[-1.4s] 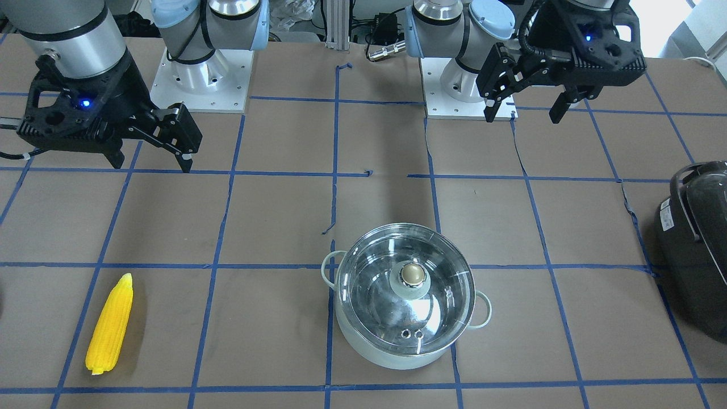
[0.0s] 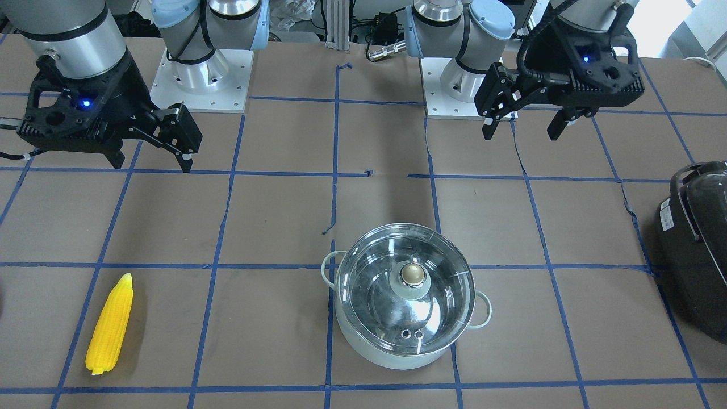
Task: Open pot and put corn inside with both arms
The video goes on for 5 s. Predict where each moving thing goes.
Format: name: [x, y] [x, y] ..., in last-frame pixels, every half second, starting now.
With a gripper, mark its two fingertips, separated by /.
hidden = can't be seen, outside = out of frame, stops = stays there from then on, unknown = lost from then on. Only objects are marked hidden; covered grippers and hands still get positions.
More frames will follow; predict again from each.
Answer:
glass pot lid: [406, 286] [406, 286] [406, 286] [406, 286] [406, 286] [406, 286] [406, 286] [406, 286] [416, 281] [442, 270] [515, 261]
robot's left gripper: [548, 137]/[488, 137] [535, 164]/[476, 163] [537, 146]/[477, 147] [533, 157]/[473, 157] [479, 236]/[425, 237] [437, 269]/[386, 273] [435, 275]/[385, 280] [427, 279]/[390, 282] [423, 276]/[396, 278] [460, 258]/[432, 260] [539, 249]/[511, 249]

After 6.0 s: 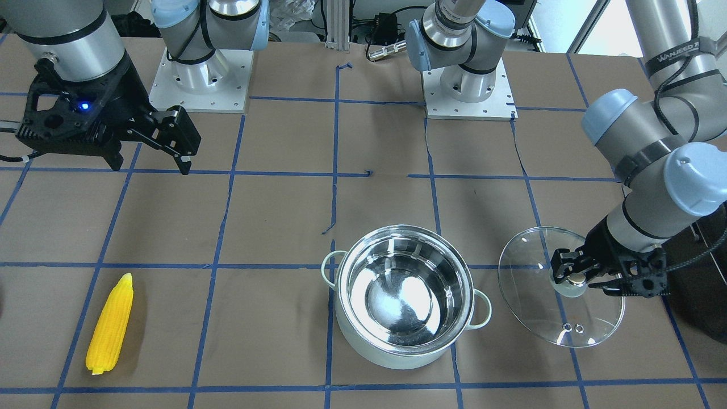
glass pot lid: [561, 286] [555, 290] [548, 293] stops
yellow corn cob: [110, 325] [110, 325] [110, 325] [111, 325] [112, 325] [113, 325] [114, 334] [181, 322] [292, 294] [366, 280] [380, 288]
robot's left gripper: [579, 281]/[556, 281] [575, 293]/[554, 294] [565, 291]/[545, 292] [572, 289]/[541, 291] [579, 268]/[535, 269] [552, 191]/[500, 191] [524, 139]/[465, 137] [534, 146]/[473, 143] stops
robot's right gripper: [183, 170]/[120, 165] [119, 199]/[58, 191] [86, 280]/[30, 273] [105, 323]/[54, 319] [130, 327]/[84, 324] [129, 325]/[101, 322] [118, 332]/[102, 331] [179, 326]/[162, 325] [304, 287]/[287, 287] [400, 277]/[383, 275] [416, 280]/[401, 279]

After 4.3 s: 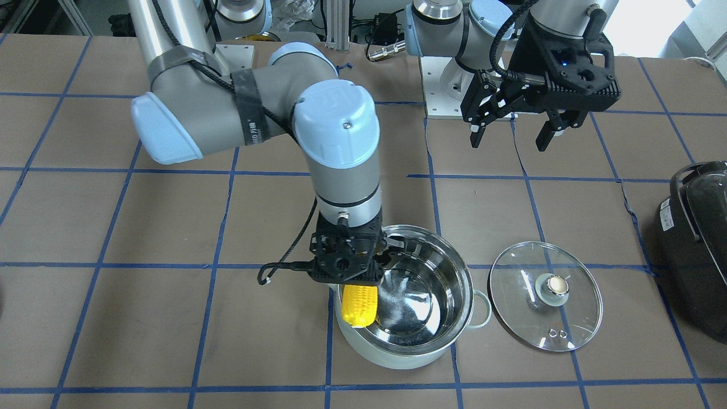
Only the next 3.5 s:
yellow corn cob: [360, 277] [374, 285] [388, 292] [403, 300] stops
robot's right gripper: [370, 274]/[353, 273] [418, 280]/[402, 278] [416, 283]/[401, 283] [428, 276]/[387, 274] [383, 251]/[327, 246] [280, 206]/[214, 203] [205, 169]/[145, 166] [184, 168]/[123, 165]

